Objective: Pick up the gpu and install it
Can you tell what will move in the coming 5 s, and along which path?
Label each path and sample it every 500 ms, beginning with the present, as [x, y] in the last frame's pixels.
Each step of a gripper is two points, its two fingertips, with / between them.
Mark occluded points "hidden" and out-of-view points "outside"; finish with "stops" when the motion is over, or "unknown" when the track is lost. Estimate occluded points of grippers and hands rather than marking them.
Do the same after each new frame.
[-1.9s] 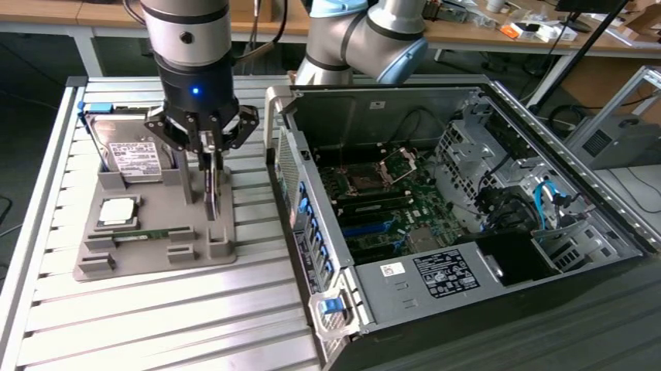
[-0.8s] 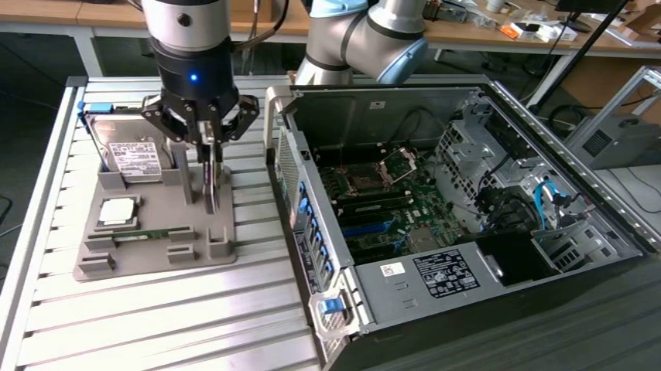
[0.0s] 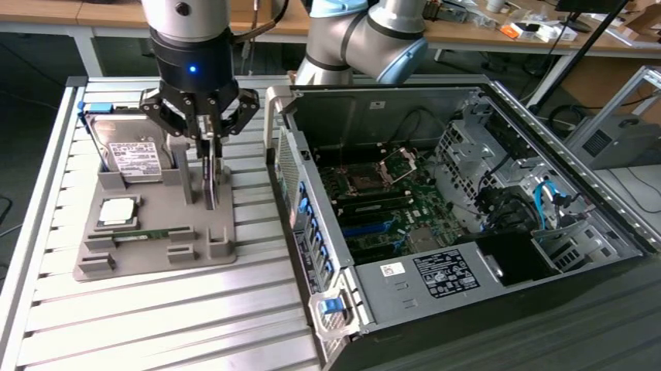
graphics card: [209, 164] [209, 160] [208, 156] [208, 151] [208, 146] [207, 141] [207, 136] [206, 129] [206, 125] [205, 119] [204, 113]
gripper: [216, 150]/[202, 151] [215, 147]/[202, 147] [215, 142]/[201, 143] [215, 139]/[201, 139] [214, 134]/[200, 135] [214, 130]/[200, 130] [213, 124]/[199, 124] [213, 118]/[198, 118] [212, 112]/[198, 112] [212, 105]/[197, 105] [211, 99]/[196, 99]

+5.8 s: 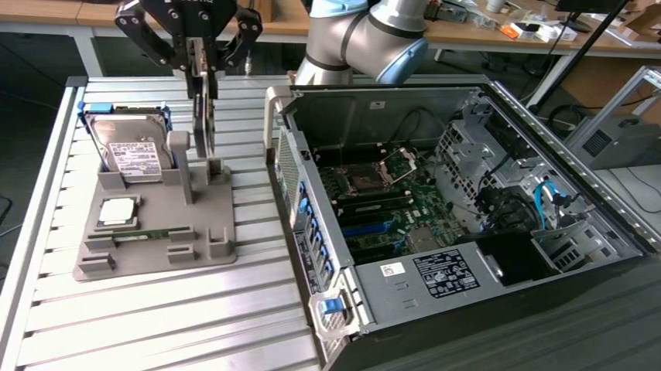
graphics card: [202, 103] [206, 105] [209, 107] [213, 110] [216, 112] [224, 115] [232, 119] [241, 123] [251, 125] [260, 127] [269, 127]
gripper: [211, 92]/[195, 92] [211, 91]/[195, 91] [212, 91]/[197, 91] [218, 94]/[203, 94] [224, 100]/[209, 100] [230, 106]/[214, 106] [240, 110]/[224, 110] [248, 113]/[233, 113] [257, 114]/[241, 114] [266, 116]/[250, 116] [274, 117]/[259, 117]

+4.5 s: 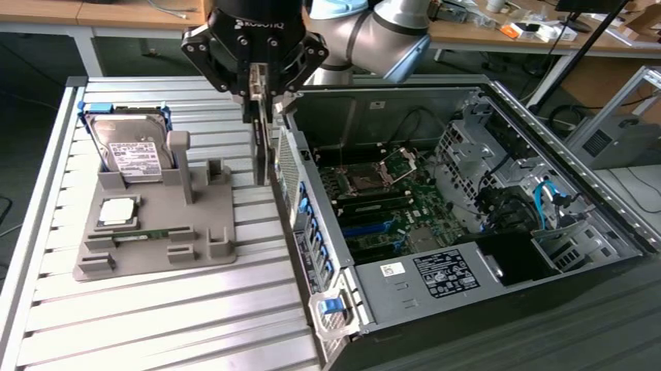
graphics card: [260, 127] [269, 127] [278, 128] [287, 129] [296, 129] [305, 130] [315, 130] [324, 130] [336, 130] [347, 130] [355, 129]
gripper: [266, 116]/[250, 116] [274, 117]/[259, 117] [281, 118]/[266, 118] [290, 118]/[275, 118] [299, 119]/[285, 119] [308, 119]/[294, 119] [319, 119]/[305, 120] [329, 120]/[315, 120] [338, 120]/[324, 120] [349, 119]/[336, 120] [359, 119]/[345, 119]

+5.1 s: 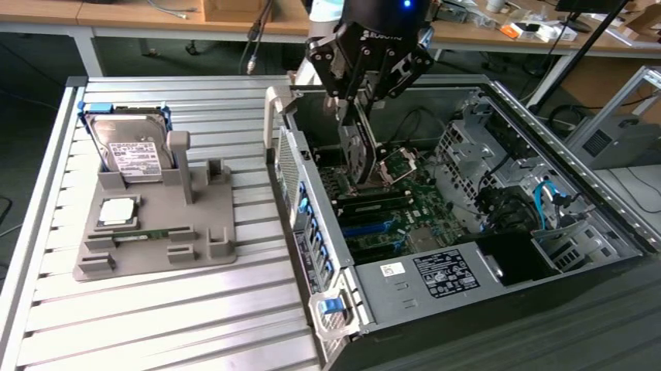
graphics card: [356, 129] [365, 129] [373, 129] [381, 129] [388, 129] [394, 130] [402, 130] [414, 130] [428, 130] [443, 130] [451, 132]
gripper: [360, 119]/[347, 119] [369, 119]/[356, 119] [377, 120]/[364, 120] [385, 120]/[372, 120] [392, 120]/[379, 120] [399, 120]/[387, 120] [407, 120]/[395, 120] [419, 120]/[407, 120] [434, 122]/[422, 122] [446, 123]/[435, 123] [459, 126]/[448, 126]

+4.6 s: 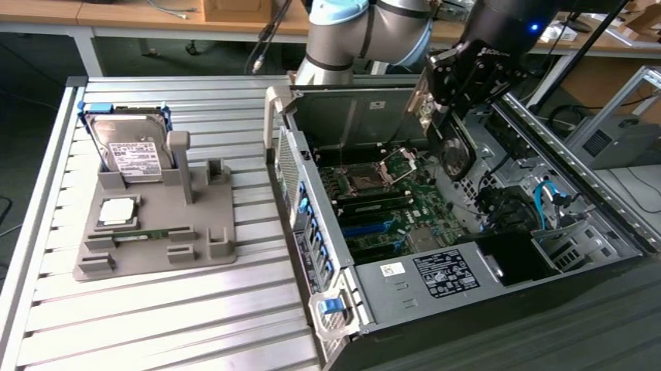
graphics card: [446, 130] [453, 132] [459, 135] [462, 139] [461, 143] stops
gripper: [449, 124]/[438, 123] [460, 127]/[449, 127] [466, 130]/[456, 130] [469, 134]/[459, 134] [467, 138]/[457, 138] stops

